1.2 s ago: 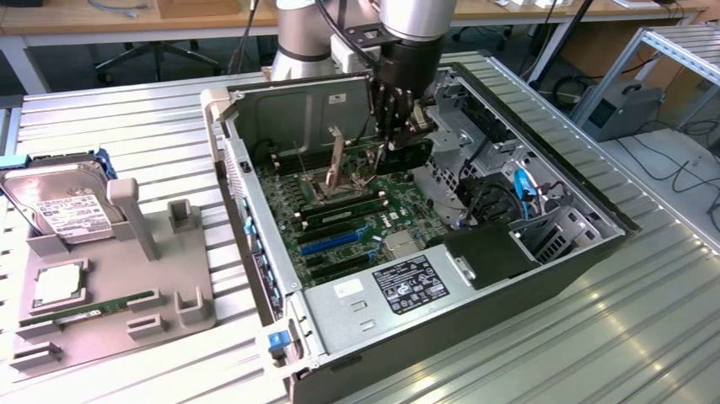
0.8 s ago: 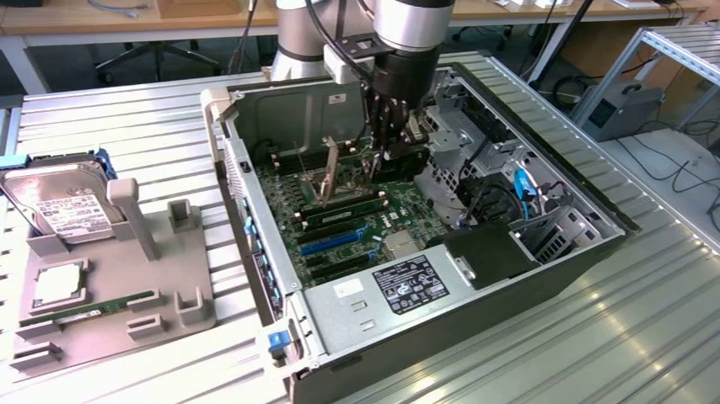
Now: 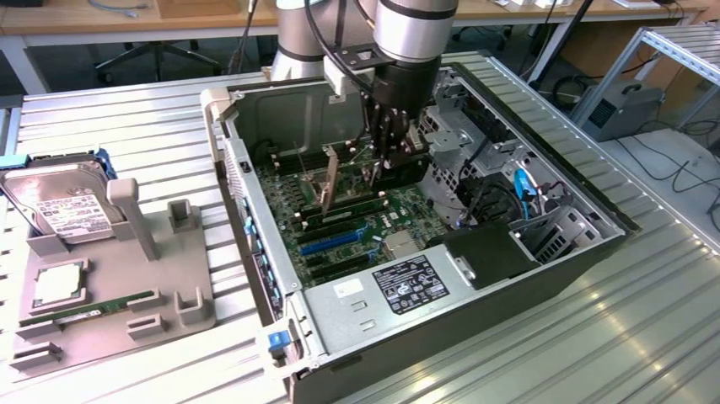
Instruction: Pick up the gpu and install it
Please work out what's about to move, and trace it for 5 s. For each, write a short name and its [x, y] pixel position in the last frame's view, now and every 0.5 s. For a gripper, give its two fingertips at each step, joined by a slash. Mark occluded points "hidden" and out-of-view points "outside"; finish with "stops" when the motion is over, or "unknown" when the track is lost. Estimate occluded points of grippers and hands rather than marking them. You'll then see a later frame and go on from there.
black graphics card: [376, 180] [375, 181] [374, 182] [373, 183] [372, 184] [370, 186] [369, 188] [368, 190] stops

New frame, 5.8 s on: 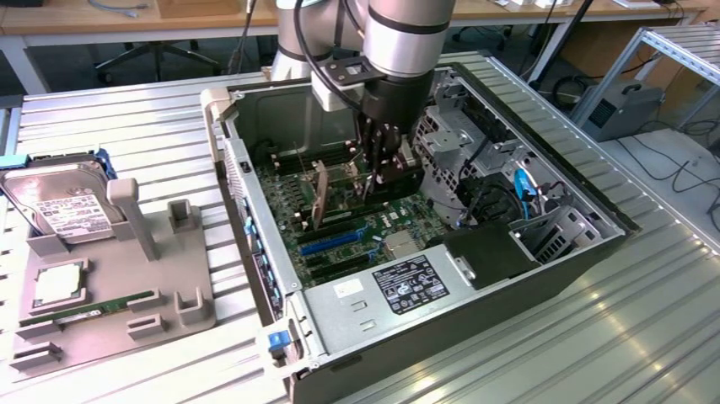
black graphics card: [368, 195] [368, 197] [368, 198] [368, 199] [368, 201] [368, 202] [368, 204] [367, 205] [365, 206] [363, 208] [359, 208]
gripper: [371, 180]/[376, 188] [371, 181]/[376, 190] [371, 182]/[376, 191] [371, 183]/[376, 192] [371, 185]/[376, 193] [370, 186]/[376, 195] [370, 187]/[376, 196] [370, 188]/[376, 197] [368, 190]/[373, 199] [365, 191]/[370, 200] [361, 192]/[366, 202]

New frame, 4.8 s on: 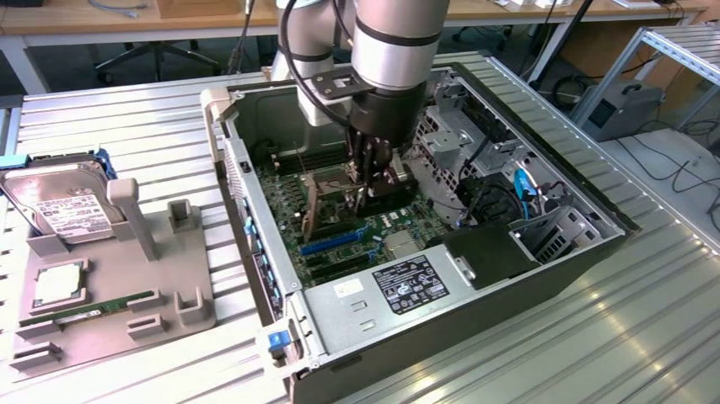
black graphics card: [360, 208] [358, 208] [355, 209] [351, 210] [350, 210] [352, 209] [357, 209] [355, 209] [354, 210] [351, 212] [347, 215]
gripper: [362, 192]/[368, 201] [359, 193]/[365, 202] [356, 195]/[361, 204] [352, 197]/[357, 206] [352, 197]/[357, 207] [355, 196]/[360, 206] [359, 195]/[364, 204] [358, 196]/[364, 205] [356, 197]/[361, 207] [352, 200]/[358, 209] [348, 204]/[353, 213]

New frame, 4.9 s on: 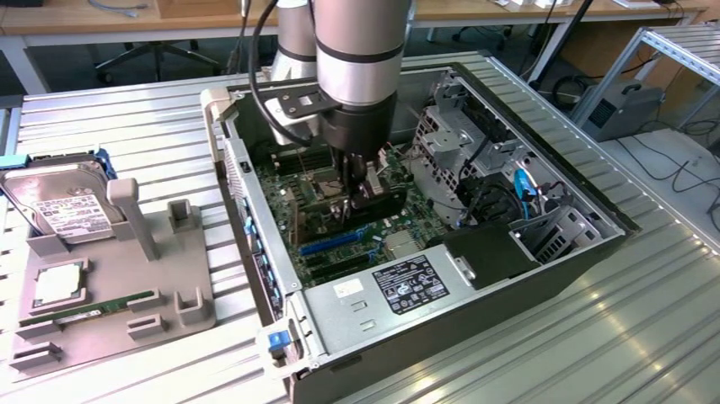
black graphics card: [348, 214] [343, 218] [339, 222] [335, 224] [334, 226] [333, 227] stops
gripper: [349, 203]/[354, 212] [344, 206]/[348, 216] [339, 209]/[343, 218] [336, 211]/[341, 220] [331, 214]/[335, 223] [331, 216]/[335, 225] stops

